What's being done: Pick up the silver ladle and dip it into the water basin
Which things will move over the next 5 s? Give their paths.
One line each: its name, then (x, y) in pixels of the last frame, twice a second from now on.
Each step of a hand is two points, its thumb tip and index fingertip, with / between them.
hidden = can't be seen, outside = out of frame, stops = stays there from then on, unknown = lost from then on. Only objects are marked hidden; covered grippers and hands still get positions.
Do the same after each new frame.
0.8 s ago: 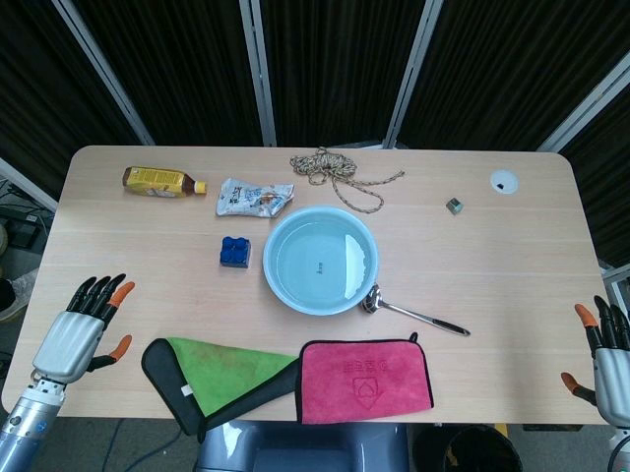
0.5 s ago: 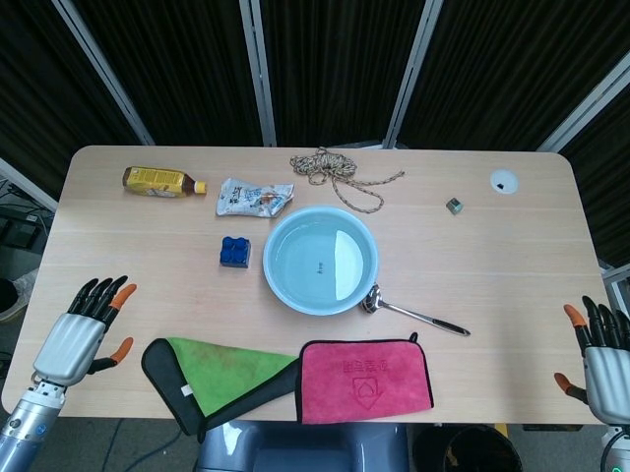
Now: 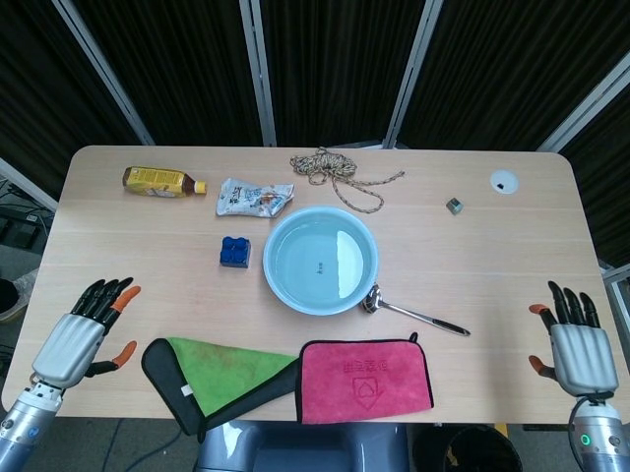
silver ladle with black handle: (411, 313) (411, 313) (411, 313) (411, 313) (411, 313) (411, 313) (411, 313) (410, 316) (409, 318) (413, 316) (436, 301)
left robot hand: (135, 342)/(139, 288) (133, 343)/(138, 288) (139, 344)/(146, 289) (132, 338)/(137, 283) (127, 333)/(131, 278) (125, 330)/(128, 275) (123, 327)/(128, 273) (121, 325)/(127, 273) (123, 326)/(129, 274) (126, 329)/(132, 277) (127, 331)/(134, 279)
right robot hand: (531, 357)/(531, 309) (482, 339)/(480, 309) (447, 337)/(443, 309) (430, 334)/(426, 308) (416, 331)/(412, 307) (421, 330)/(417, 307) (423, 327)/(420, 307) (422, 321)/(419, 310) (424, 319)/(421, 311) (431, 317)/(429, 309) (453, 303)/(451, 296)

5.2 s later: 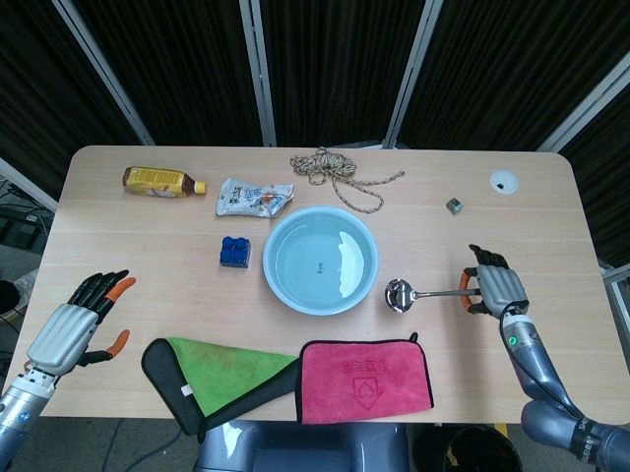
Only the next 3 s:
silver ladle with black handle: (446, 293) (455, 279) (424, 281) (382, 283) (356, 279) (343, 285) (341, 280)
left robot hand: (127, 331)/(135, 279) (128, 330)/(136, 279) (121, 328)/(127, 276) (117, 328)/(123, 275) (113, 324)/(119, 271) stops
right robot hand: (464, 296)/(462, 289) (472, 283)/(471, 276) (442, 284)/(440, 277) (400, 285)/(397, 278) (372, 281)/(370, 274) (361, 287)/(358, 280) (356, 282)/(353, 275)

